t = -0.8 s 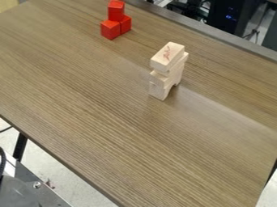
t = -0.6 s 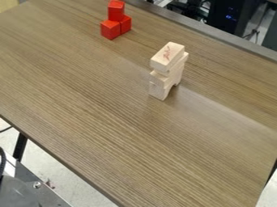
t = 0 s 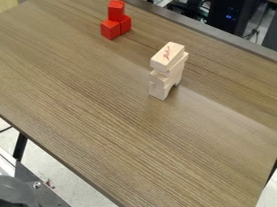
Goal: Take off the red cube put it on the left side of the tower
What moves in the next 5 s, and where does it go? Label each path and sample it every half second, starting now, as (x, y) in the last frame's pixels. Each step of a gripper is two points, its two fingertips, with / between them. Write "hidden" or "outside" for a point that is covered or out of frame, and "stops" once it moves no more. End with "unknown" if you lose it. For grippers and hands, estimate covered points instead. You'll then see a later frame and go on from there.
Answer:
red cube: (116, 10) (116, 10) (116, 10) (116, 10) (116, 10) (116, 10) (116, 10) (116, 10) (116, 10) (121, 8) (129, 16)
black gripper: outside outside outside outside outside (97, 6)/(122, 9) (100, 6)/(126, 9) (103, 8)/(126, 10) (107, 10)/(124, 12) (111, 7)/(128, 10) (118, 16)/(135, 19)

